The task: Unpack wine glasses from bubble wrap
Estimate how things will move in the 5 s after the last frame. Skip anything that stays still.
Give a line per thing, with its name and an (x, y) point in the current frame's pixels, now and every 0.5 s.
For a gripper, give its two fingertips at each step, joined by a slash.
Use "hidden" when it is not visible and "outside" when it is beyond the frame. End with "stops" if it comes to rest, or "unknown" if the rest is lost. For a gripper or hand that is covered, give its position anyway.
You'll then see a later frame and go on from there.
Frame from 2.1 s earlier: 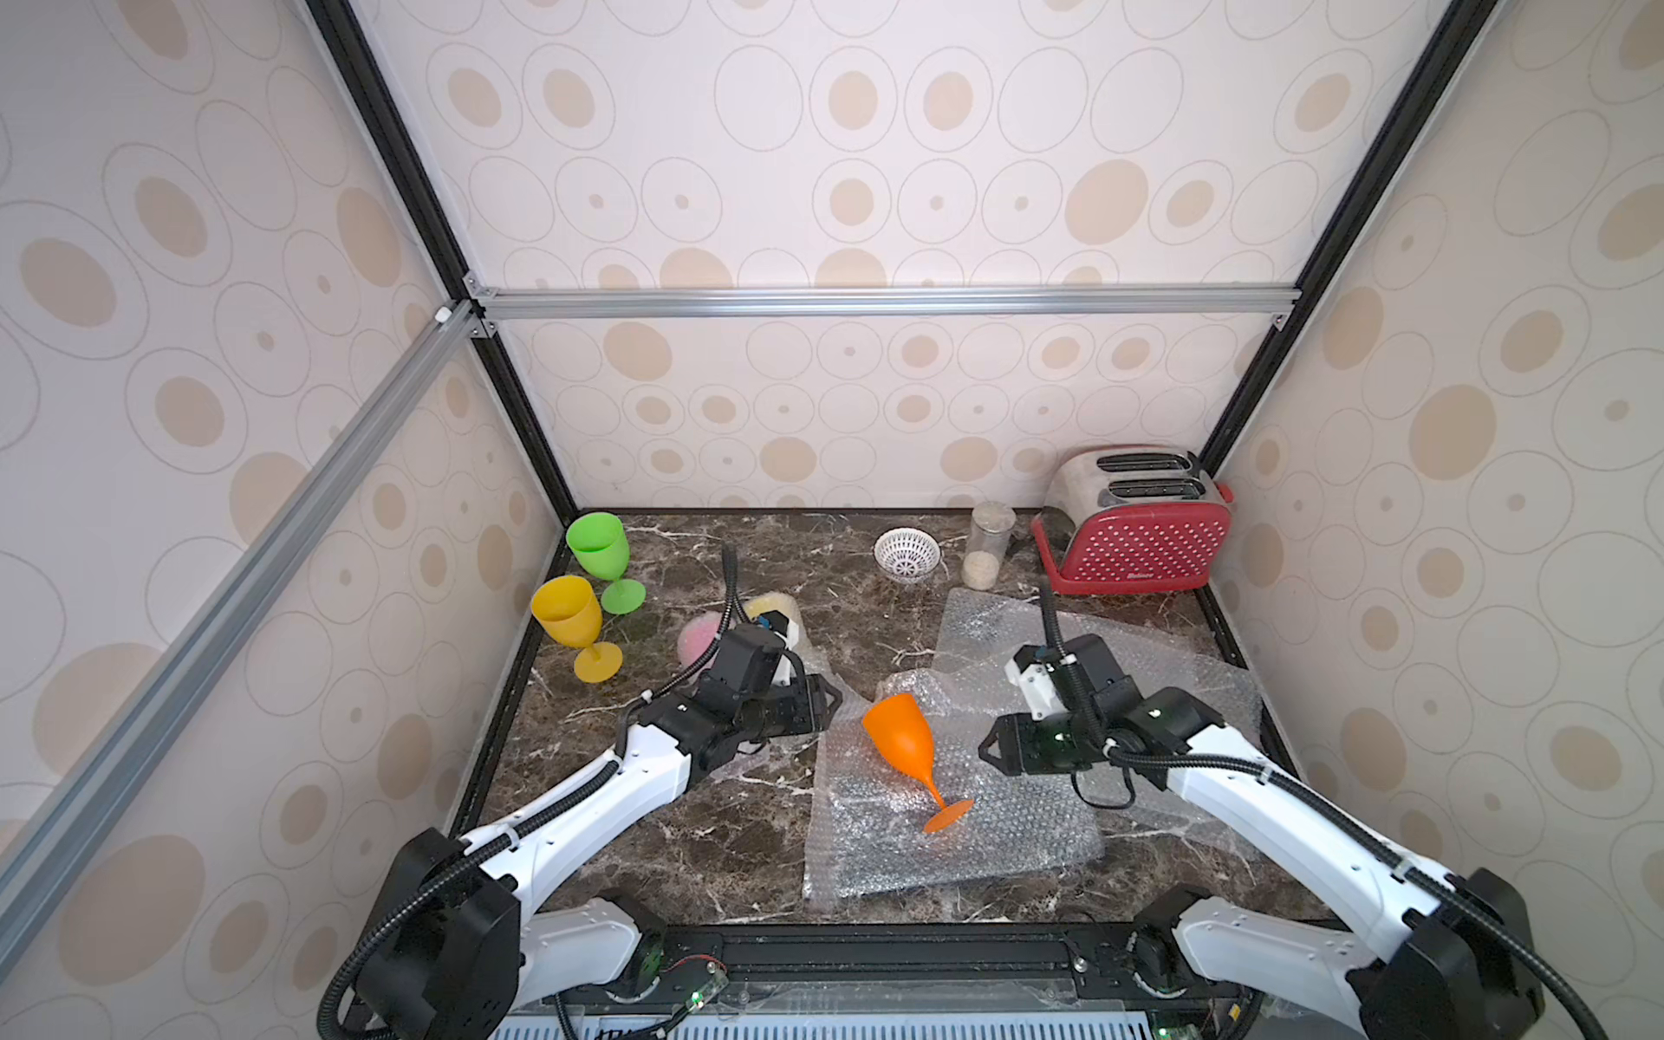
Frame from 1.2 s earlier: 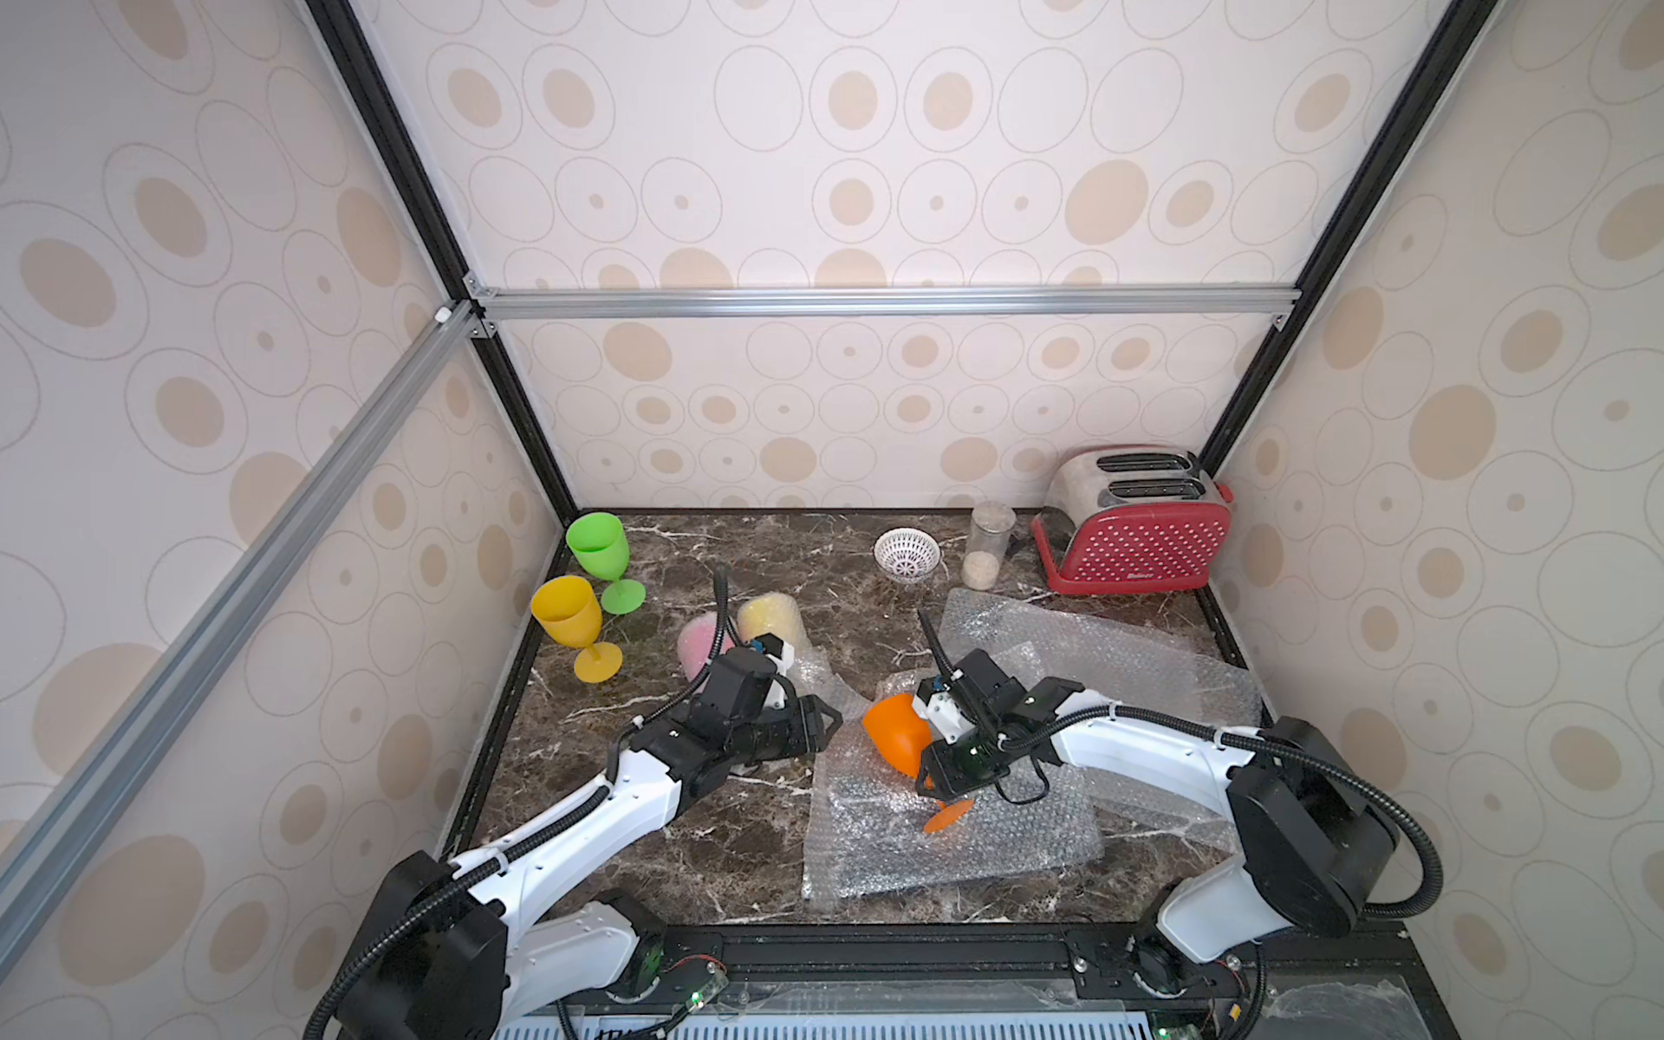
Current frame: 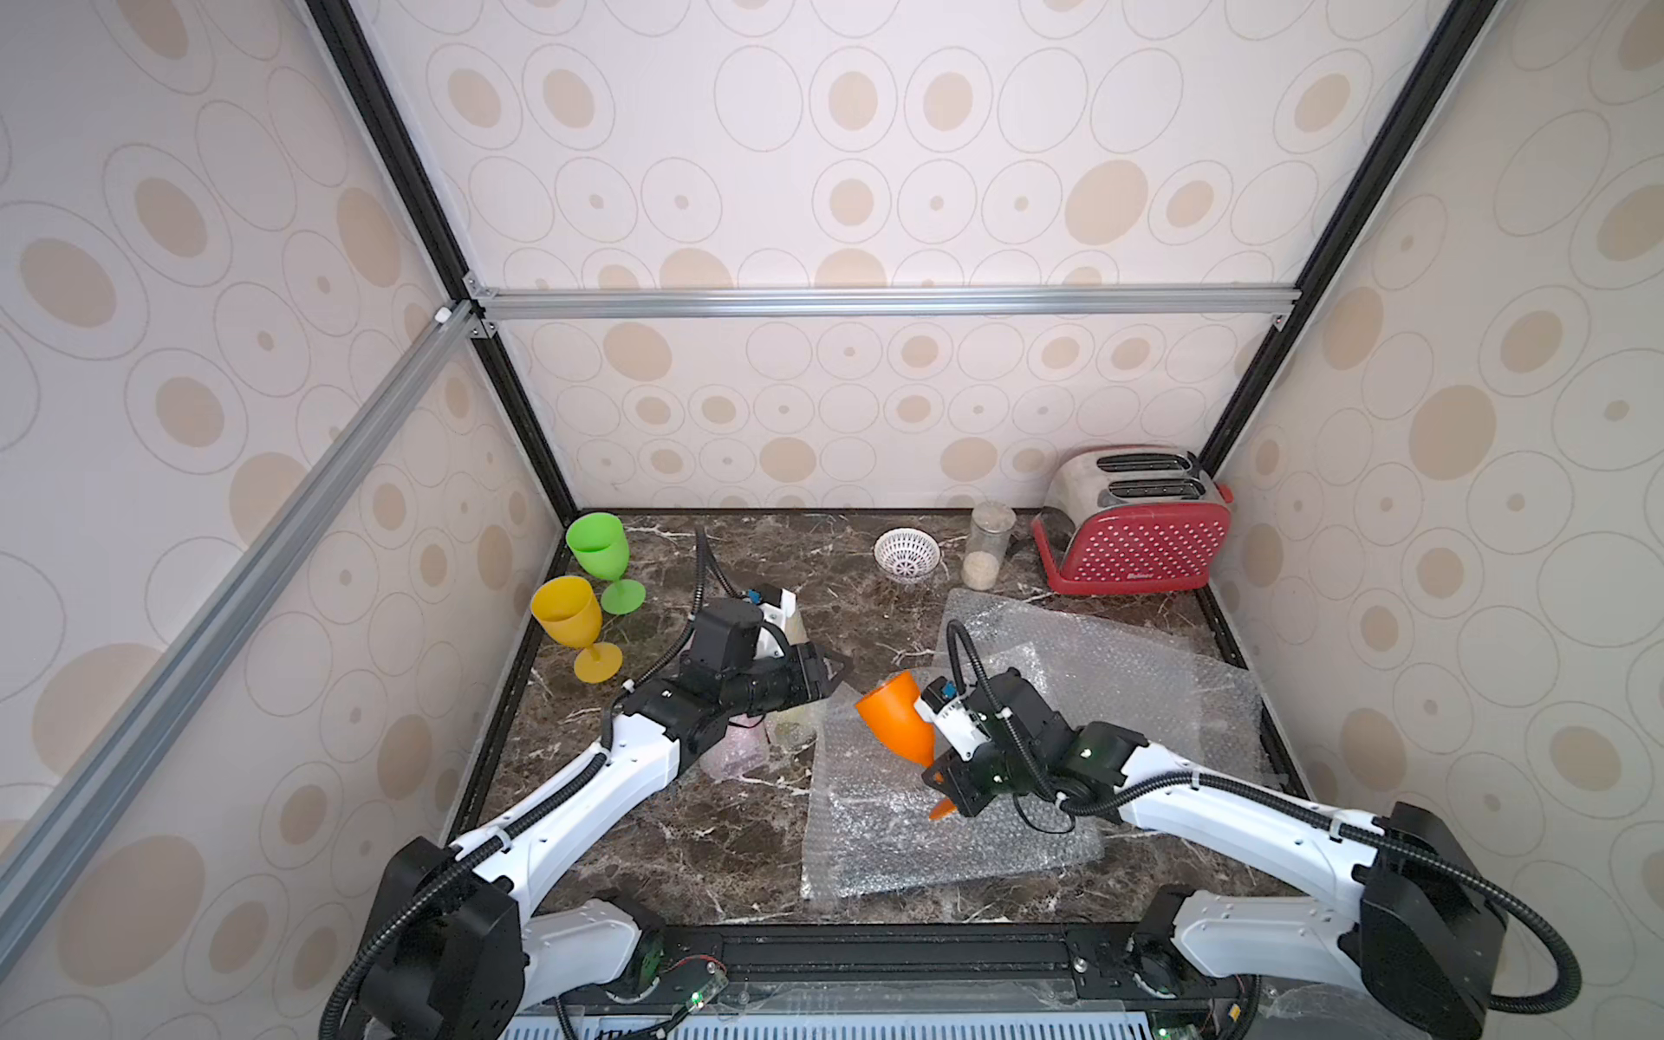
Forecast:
orange wine glass: (907, 736) (910, 728) (904, 730) (899, 731) (896, 727) (872, 685) (766, 562) (698, 534) (694, 543) (687, 550) (684, 551)
robot's left gripper: (825, 674)/(851, 665) (842, 689)/(865, 680) (852, 700)/(865, 696) (866, 705)/(868, 705) (862, 704)/(864, 703) (838, 664)/(840, 663) (716, 552)/(718, 551) (645, 521)/(647, 520) (652, 523)/(654, 523) (651, 531)/(654, 530) (637, 524)/(663, 518)
robot's right gripper: (923, 776)/(927, 771) (931, 765)/(935, 761) (930, 764)/(934, 759) (931, 766)/(935, 762) (926, 768)/(935, 755) (926, 752)/(941, 733) (939, 725)/(955, 710) stops

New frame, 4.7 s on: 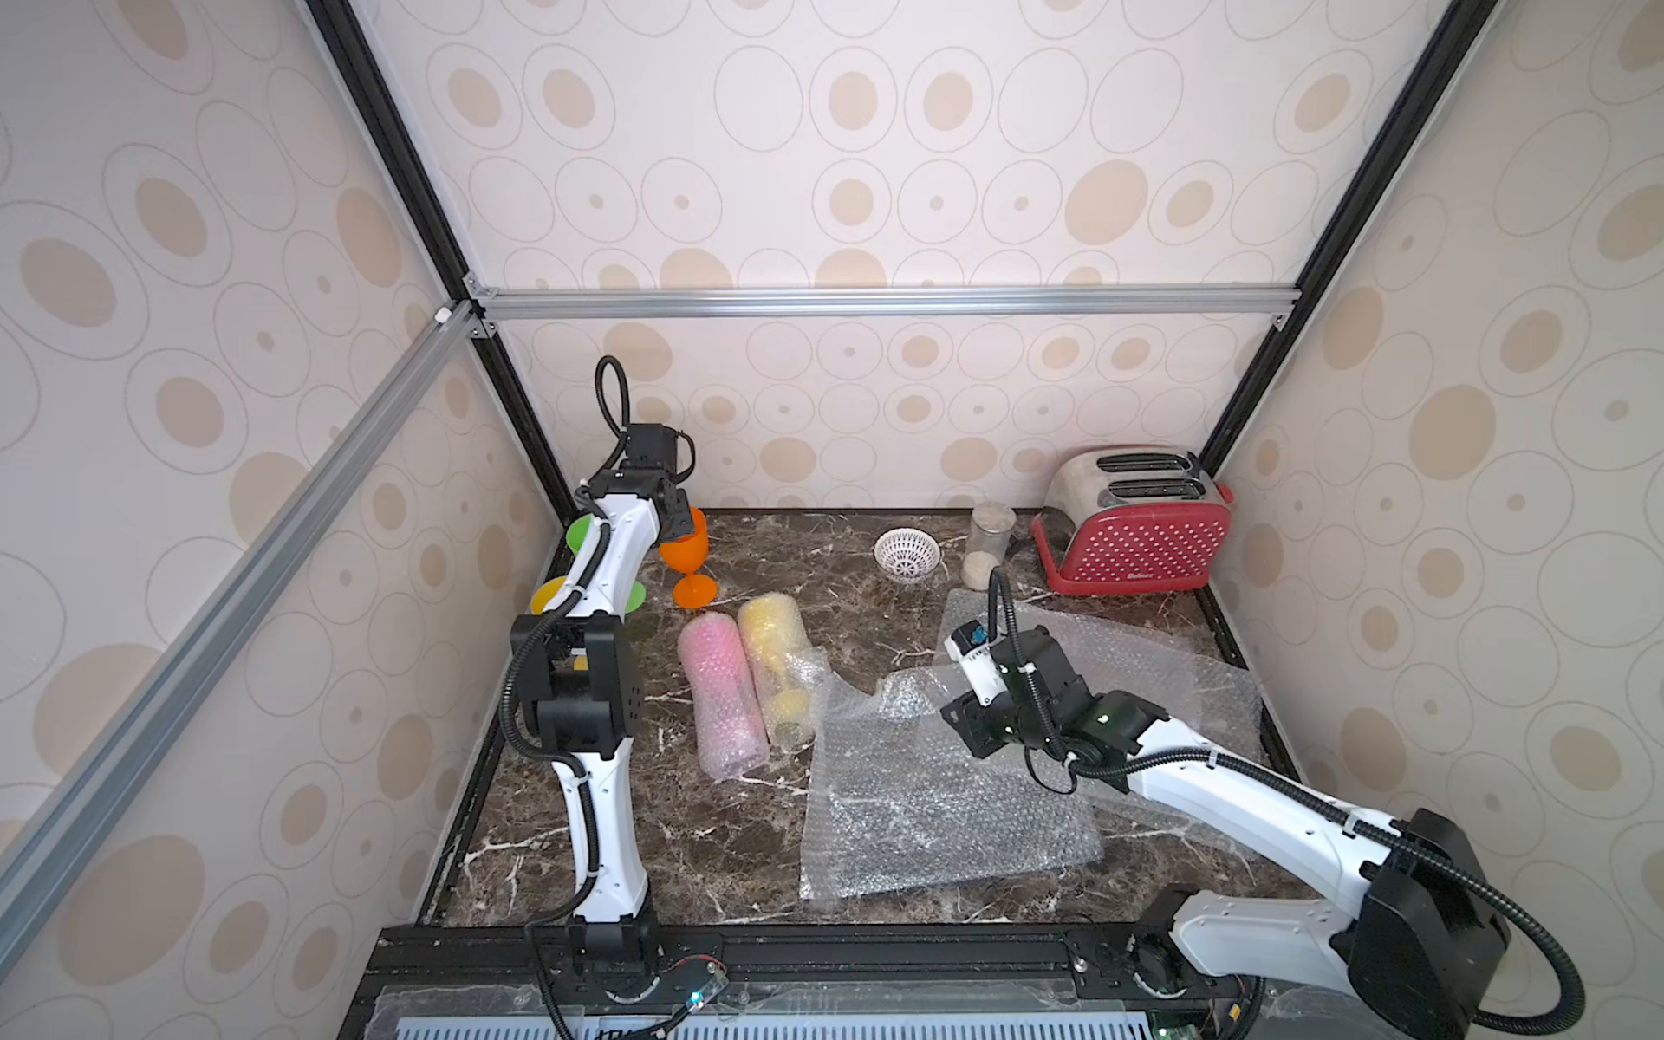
clear bubble wrap sheet: (946, 780) (946, 780) (946, 780) (946, 780) (946, 780) (946, 780) (944, 778) (952, 752) (992, 726) (1038, 702) (1056, 703)
robot's left gripper: (646, 528)/(658, 526) (639, 513)/(671, 506) (687, 508)/(724, 502) (756, 631)/(791, 630) (788, 736)/(822, 737) (803, 773)/(835, 773) (819, 780)/(824, 780) (839, 749)/(841, 749) (871, 702)/(873, 702) (932, 672)/(933, 673) (952, 687)/(954, 688)
robot's right gripper: (943, 710)/(960, 700) (943, 709)/(961, 701) (968, 698)/(988, 695) (1025, 739)/(1048, 741) (1057, 773)/(1093, 782) (1058, 796)/(1090, 808) (1053, 809)/(1065, 813) (1055, 788)/(1055, 788) (1096, 762)/(1096, 762) (1148, 755)/(1148, 755) (1164, 758)/(1164, 758)

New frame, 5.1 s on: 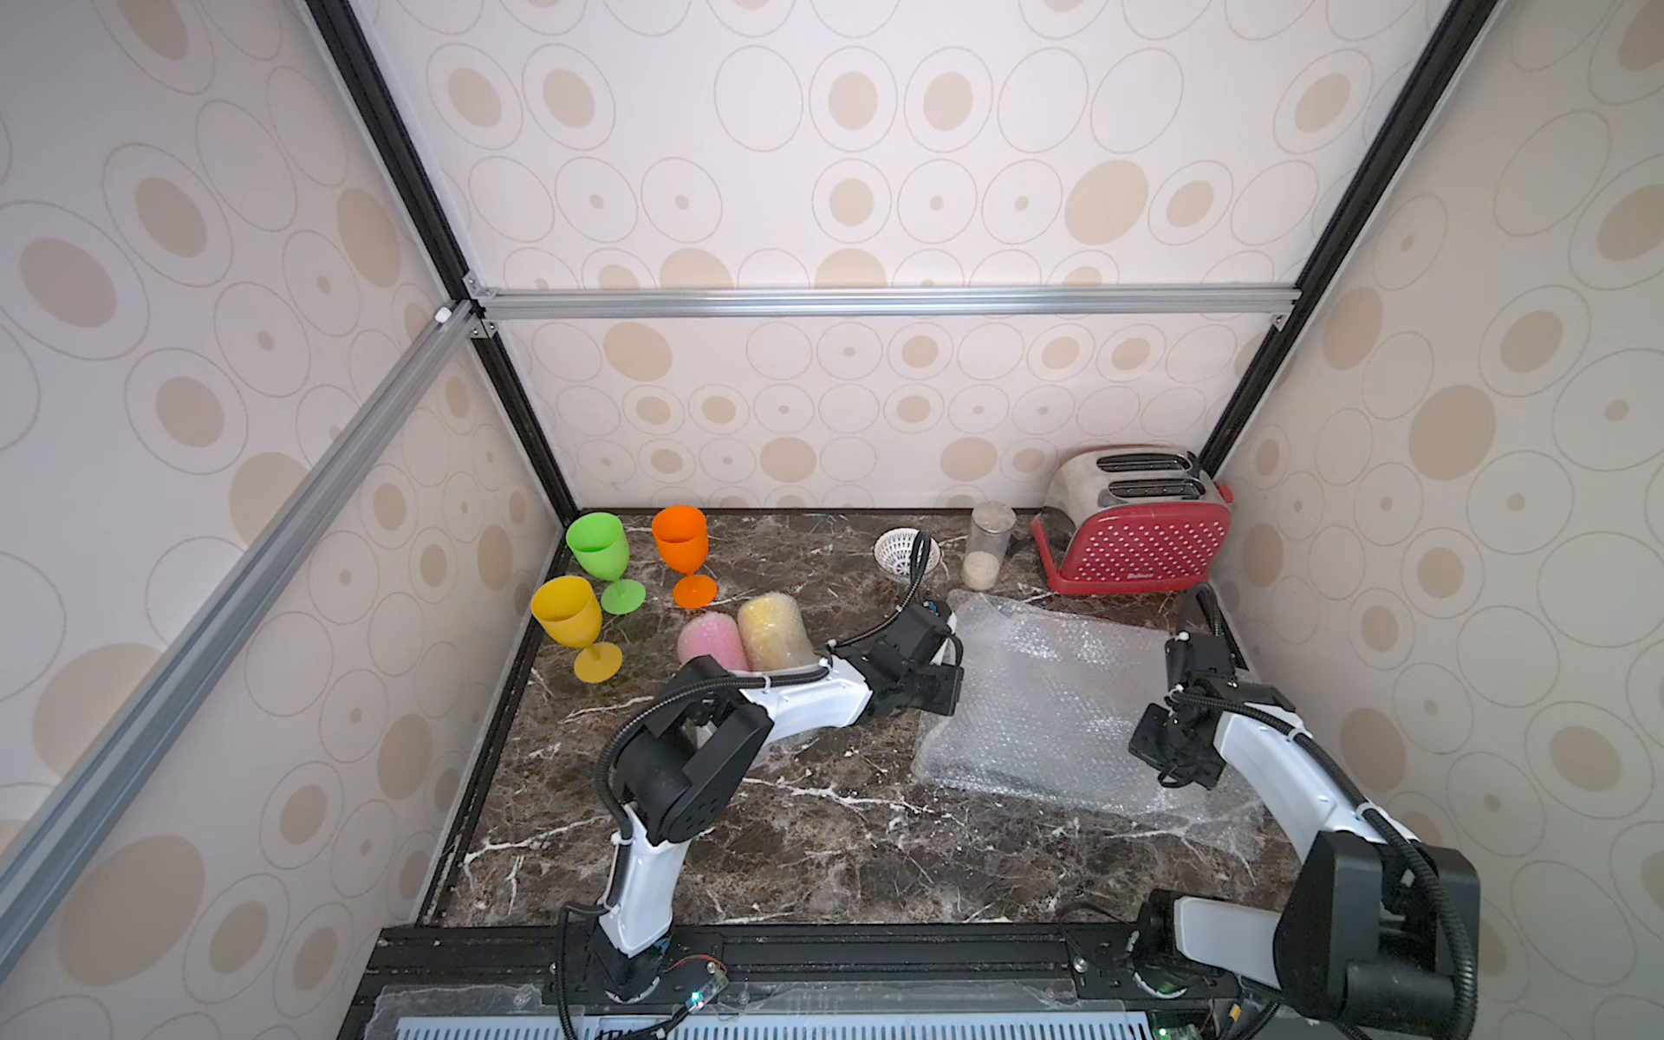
yellow glass in bubble wrap: (783, 668) (783, 668) (783, 668) (783, 668) (783, 668) (783, 668) (783, 668) (784, 668) (791, 668) (804, 682) (820, 711)
robot's left gripper: (954, 688)/(956, 688) (938, 687)/(947, 688) (921, 690)/(953, 695) (889, 639)/(931, 644) (796, 649)/(841, 649) (768, 674)/(812, 672) (760, 682)/(805, 679) (756, 699)/(796, 695) (779, 701)/(797, 699) (799, 701)/(802, 701) (818, 753)/(825, 754)
robot's right gripper: (1165, 759)/(1165, 759) (1176, 753)/(1181, 756) (1171, 735)/(1200, 751) (1144, 696)/(1176, 713) (1073, 682)/(1105, 692) (1143, 701)/(1191, 717) (1123, 708)/(1161, 721) (1016, 683)/(1046, 689) (913, 663)/(940, 662) (869, 678)/(897, 673) (858, 706)/(887, 697)

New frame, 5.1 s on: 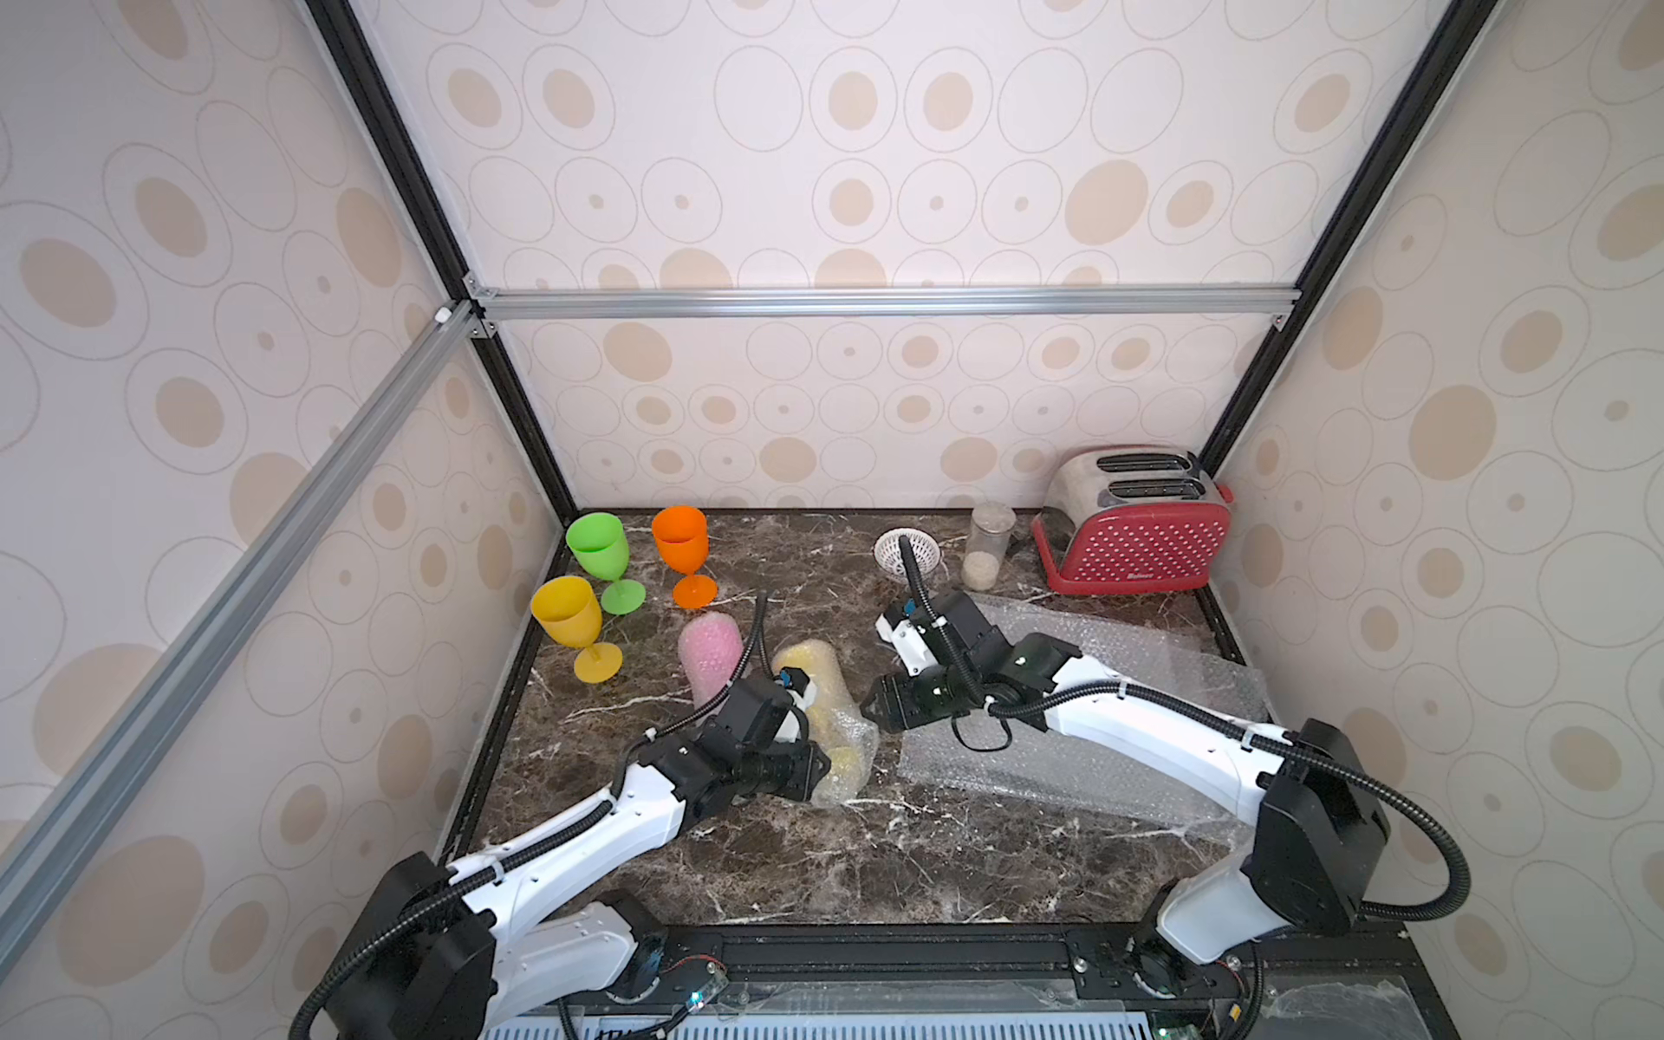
robot's left gripper: (813, 763)/(829, 766) (777, 749)/(805, 750) (757, 726)/(785, 722) (776, 724)/(801, 719) (787, 719)/(812, 713) (800, 730)/(833, 719) (809, 739)/(841, 730) (828, 736)/(835, 734) stops
robot's right gripper: (861, 709)/(890, 700) (842, 704)/(873, 692) (811, 716)/(837, 699) (832, 708)/(843, 701) (863, 716)/(870, 712) (861, 726)/(869, 722) (858, 731)/(865, 728) (860, 735)/(869, 731) (872, 730)/(884, 724) (871, 723)/(891, 712) (857, 719)/(879, 704)

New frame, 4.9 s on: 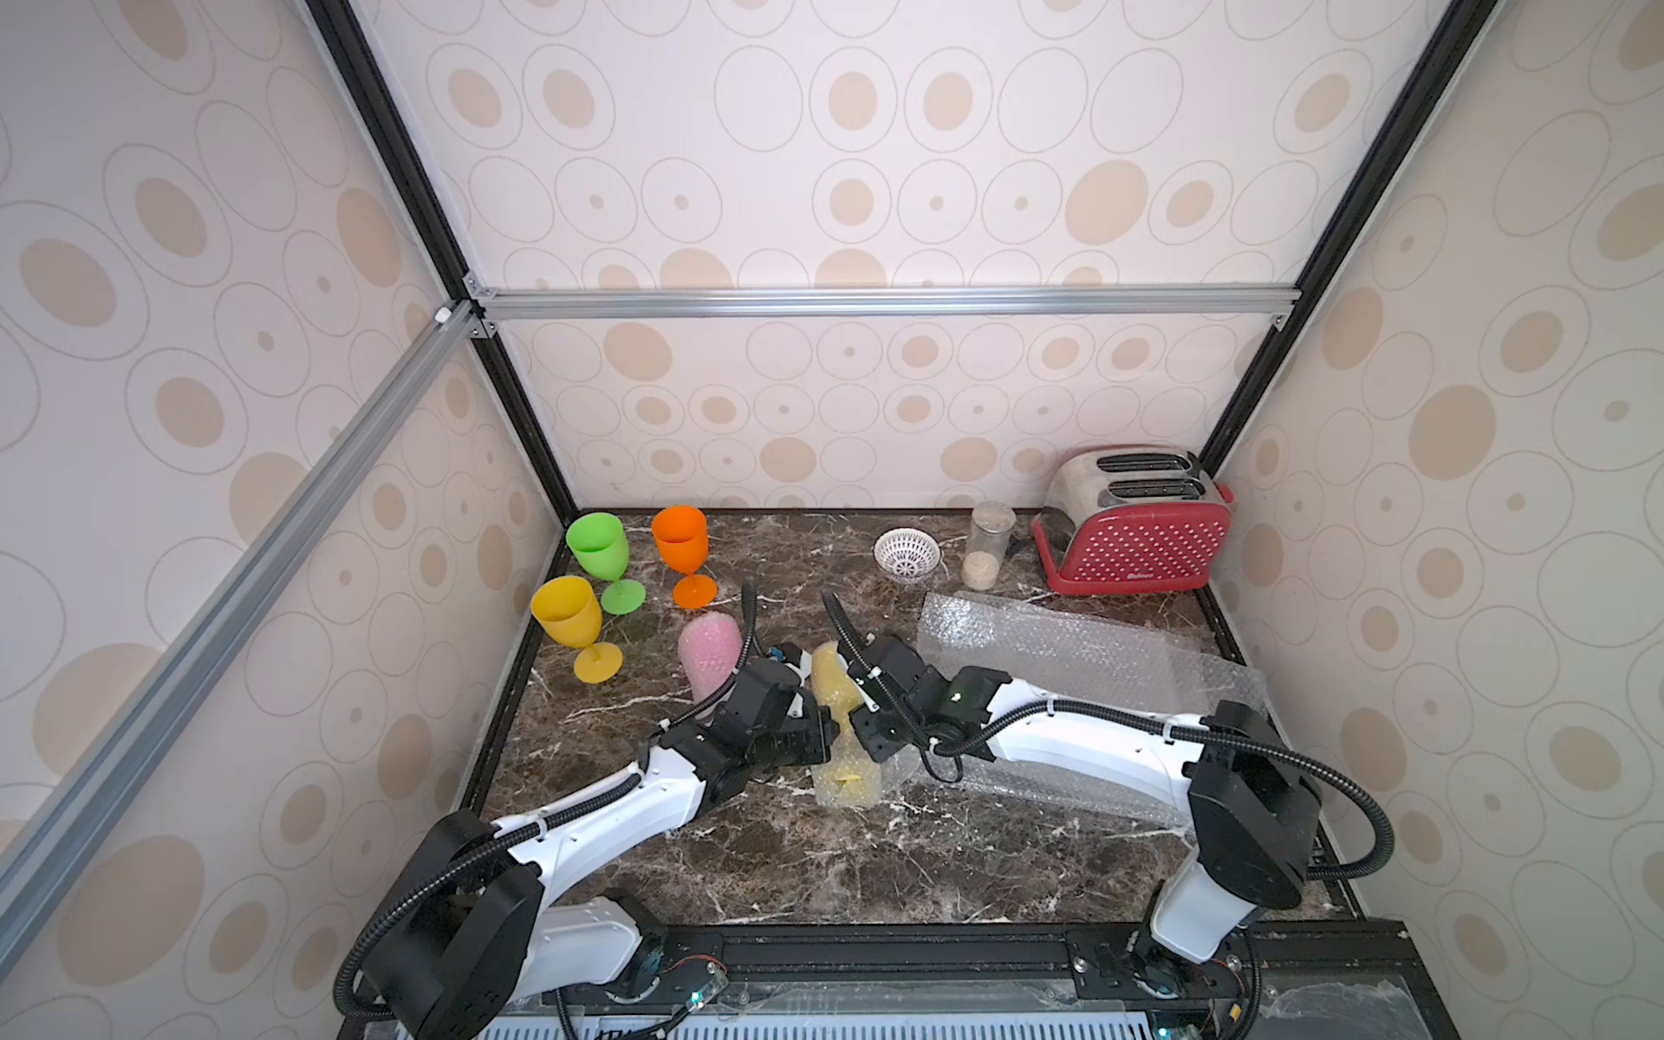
robot's right gripper: (855, 721)/(877, 706) (859, 711)/(879, 696) (860, 706)/(881, 693) (858, 705)/(880, 693) (852, 707)/(878, 692) (858, 705)/(883, 687) (856, 691)/(881, 674) (855, 688)/(880, 674) (851, 685)/(877, 674) (872, 665)/(899, 659) (912, 650)/(941, 645)

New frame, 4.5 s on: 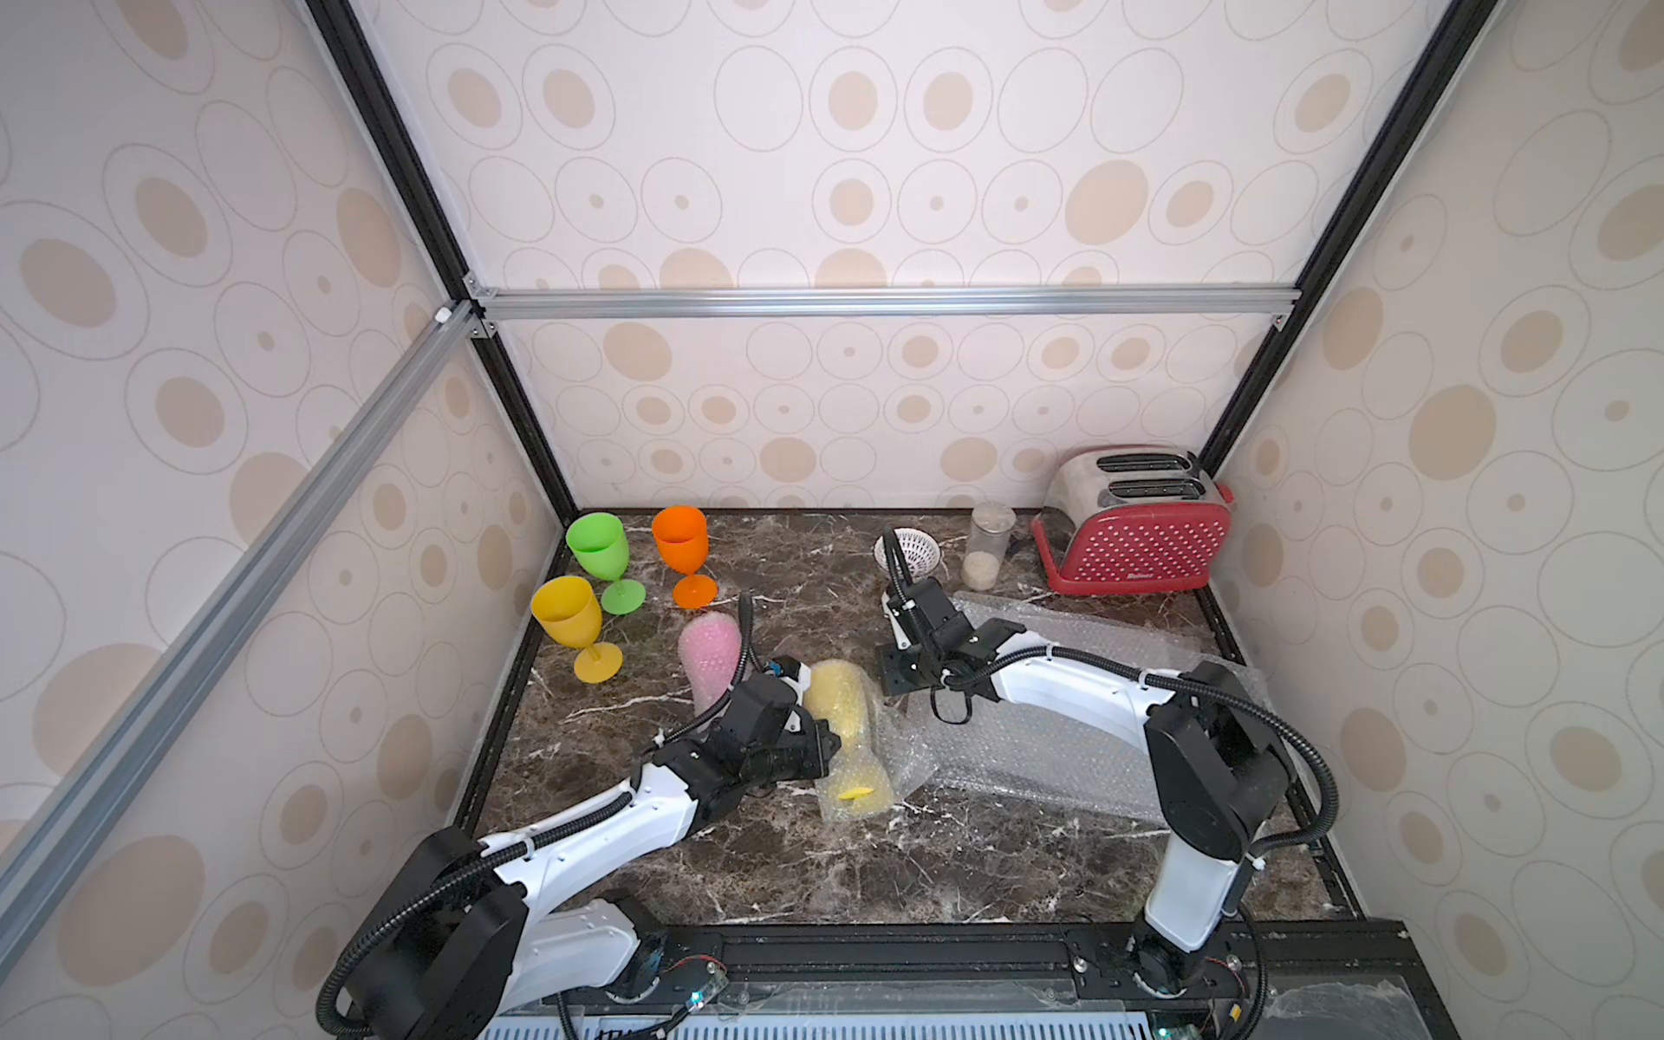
robot's left gripper: (837, 744)/(839, 744) (834, 748)/(836, 748) (832, 751)/(834, 751) (832, 752)/(833, 752) (811, 756)/(834, 753) (789, 751)/(819, 748) (793, 749)/(822, 745) (796, 748)/(825, 744) (802, 750)/(831, 747) (811, 757)/(842, 753) (828, 757)/(830, 757)
robot's right gripper: (874, 666)/(901, 660) (911, 653)/(941, 648) (881, 738)/(908, 732) (874, 740)/(889, 737) (874, 722)/(878, 722) (869, 720)/(878, 718) (864, 733)/(872, 730) stops

